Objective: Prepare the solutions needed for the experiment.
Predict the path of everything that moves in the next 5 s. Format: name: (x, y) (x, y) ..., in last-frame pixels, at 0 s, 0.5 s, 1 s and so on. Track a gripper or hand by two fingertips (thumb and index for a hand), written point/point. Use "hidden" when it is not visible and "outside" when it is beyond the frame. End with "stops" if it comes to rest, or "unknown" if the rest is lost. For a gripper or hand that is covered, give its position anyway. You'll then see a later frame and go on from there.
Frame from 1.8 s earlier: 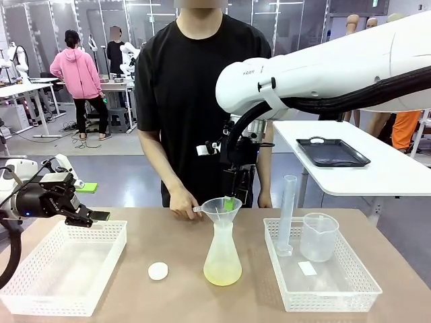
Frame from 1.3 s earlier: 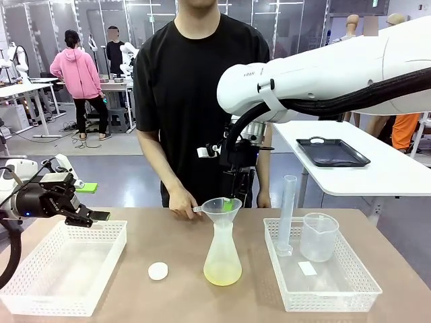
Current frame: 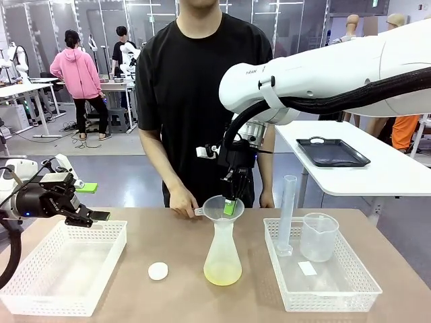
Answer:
clear plastic funnel: (222, 213) (223, 211) (223, 204) (223, 192) (229, 180) (251, 170) (290, 166) (314, 184) (326, 206) (327, 220) (327, 244)
conical flask with yellow liquid: (222, 256) (222, 256) (222, 256) (222, 256) (222, 256) (222, 256) (222, 256) (222, 252) (215, 223) (213, 216) (211, 211)
white screw cap: (158, 271) (158, 271) (158, 271) (158, 271) (158, 271) (158, 271) (158, 271) (158, 271) (158, 271) (158, 271) (172, 234)
hand on the left: (199, 213)/(193, 217) (199, 213)/(192, 216) (199, 213)/(192, 216) (199, 213)/(193, 215) (199, 213)/(193, 214) (196, 212)/(189, 213) (188, 209)/(179, 210) (181, 211)/(171, 212) (185, 213)/(176, 214) (179, 220)/(167, 223) (183, 200)/(175, 206)
hand on the right: (262, 210)/(268, 215) (262, 210)/(268, 215) (261, 210)/(267, 215) (261, 210)/(267, 215) (260, 209)/(266, 213) (245, 210)/(256, 218) (215, 219)/(239, 234) (213, 221)/(228, 234) (211, 188)/(211, 203) (211, 183)/(211, 202) (209, 179)/(209, 197)
robot's right gripper: (229, 213)/(229, 213) (230, 214)/(229, 214) (229, 204)/(229, 204) (228, 192)/(227, 192) (231, 179)/(231, 179) (252, 161)/(252, 161) (294, 167)/(294, 167) (317, 187)/(317, 187) (328, 209)/(328, 209) (331, 225)/(331, 225) (334, 233)/(332, 233)

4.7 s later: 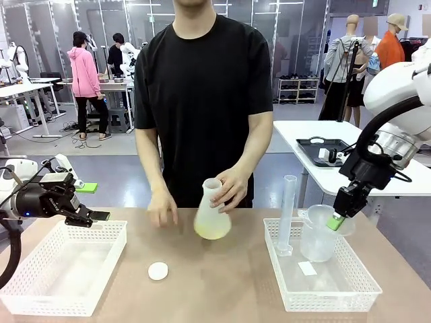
clear plastic funnel: (328, 225) (327, 257) (325, 282) (319, 278) (302, 271) (298, 267) (295, 264) stops
conical flask with yellow liquid: (212, 213) (210, 210) (209, 207) (212, 203) (212, 208) (204, 228) (195, 247) (190, 259) stops
white screw cap: (158, 271) (181, 210) (200, 163) (208, 171) (209, 177) (201, 196) (194, 216) (189, 228) stops
hand on the left: (176, 223)/(164, 226) (188, 185)/(183, 193) (200, 157)/(200, 169) (210, 164)/(206, 175) (215, 157)/(203, 169) (208, 180)/(195, 194) (200, 204)/(188, 220) (193, 217)/(179, 230) (196, 215)/(183, 221) (214, 212)/(206, 218) (232, 209)/(230, 215)
hand on the right: (211, 182)/(211, 201) (207, 178)/(208, 195) (204, 174)/(205, 188) (206, 172)/(206, 184) (210, 176)/(214, 189) (226, 182)/(230, 192) (242, 189)/(245, 194) (248, 193)/(251, 196) (246, 190)/(249, 194) (254, 186)/(256, 190) (262, 183)/(264, 187)
robot's right gripper: (332, 228)/(332, 228) (335, 235)/(330, 234) (332, 236)/(323, 234) (332, 235)/(323, 233) (332, 235)/(323, 233) (330, 227)/(321, 223) (324, 222)/(318, 209) (320, 210)/(321, 188) (315, 217)/(315, 185) stops

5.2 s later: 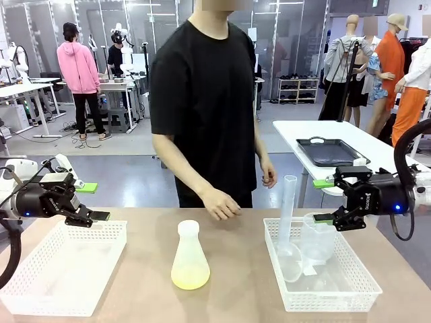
clear plastic funnel: (292, 262) (292, 262) (293, 259) (296, 236) (301, 188) (307, 173) (312, 159) (316, 148) stops
white perforated basket: (320, 264) (320, 264) (320, 262) (321, 239) (322, 189) (324, 175) (326, 161) (328, 149) stops
clear graduated cylinder: (286, 217) (286, 217) (287, 215) (290, 197) (296, 156) (303, 146) (310, 136) (315, 128) stops
clear plastic beaker: (319, 238) (319, 238) (319, 236) (320, 217) (321, 171) (325, 161) (328, 150) (331, 141) stops
hand on the left: (240, 208)/(240, 214) (281, 239)/(285, 250) (321, 276)/(328, 294) (316, 248)/(321, 261) (316, 182)/(317, 191) (323, 169)/(324, 178) (331, 156)/(330, 165) (337, 146)/(335, 155) (337, 146)/(335, 155) (339, 146)/(338, 155) (341, 148)/(339, 156)
hand on the right: (265, 181)/(267, 186) (282, 190)/(285, 195) (294, 209)/(301, 214) (298, 196)/(305, 202) (302, 158)/(308, 164) (304, 150)/(309, 155) (305, 141)/(311, 145) (307, 134)/(312, 137) (308, 134)/(313, 137) (308, 134)/(313, 137) outside
robot's left gripper: (96, 189)/(108, 215) (95, 180)/(110, 199) (96, 205)/(111, 196) (95, 216)/(108, 201) (98, 218)/(111, 199) (103, 224)/(120, 198) (103, 225)/(122, 202) (124, 229)/(140, 207) (147, 234)/(161, 215) (157, 239)/(171, 220) (158, 239)/(172, 221)

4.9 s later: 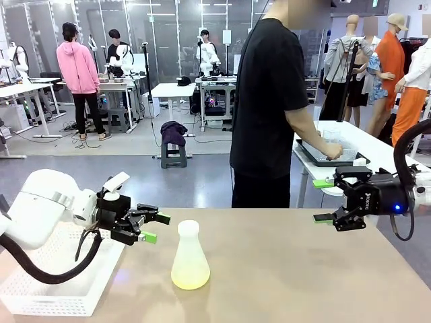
conical flask with yellow liquid: (190, 259) (190, 259) (190, 259) (190, 259) (190, 259) (190, 259) (189, 259) (187, 258) (175, 251) (153, 236) (114, 207)
white screw cap: (189, 228) (189, 228) (189, 228) (189, 228) (189, 228) (189, 228) (187, 228) (184, 227) (174, 220) (150, 205) (106, 175)
white perforated basket: (68, 268) (68, 268) (68, 268) (74, 267) (80, 265) (84, 263) stops
robot's left gripper: (158, 239)/(172, 221) (161, 244)/(176, 223) (170, 253)/(184, 230) (182, 252)/(195, 230) (190, 253)/(202, 232) (198, 254)/(209, 235) (204, 250)/(210, 240) (206, 242)/(207, 241) (195, 242)/(198, 236) (173, 227)/(177, 221) (128, 187)/(132, 181)

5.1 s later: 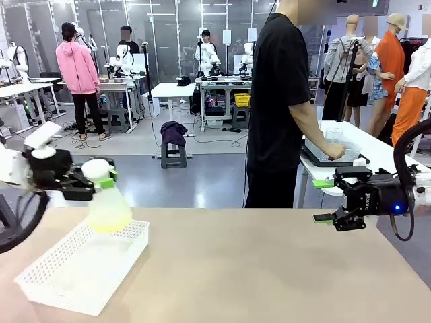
conical flask with yellow liquid: (106, 201) (63, 208) (74, 226) (81, 238) (84, 248) (83, 252) stops
white screw cap: (96, 168) (50, 175) (62, 195) (71, 208) (76, 219) (75, 223) stops
robot's left gripper: (117, 182)/(121, 176) (74, 191)/(79, 185) (85, 210)/(90, 204) (90, 224)/(96, 218) (94, 236)/(100, 230) (93, 239)/(98, 234) (86, 245)/(99, 231) (77, 250)/(95, 231) (74, 251)/(95, 229) (74, 251)/(95, 229) (59, 245)/(78, 224)

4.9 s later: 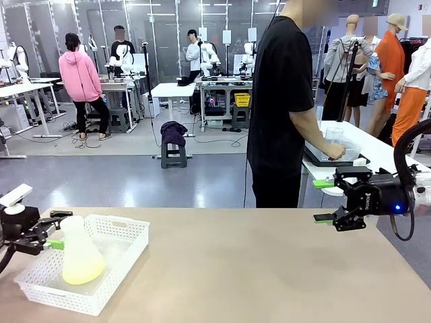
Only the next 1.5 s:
robot's left gripper: (63, 247)/(83, 226) (36, 239)/(57, 224) outside/(25, 240) outside/(19, 246)

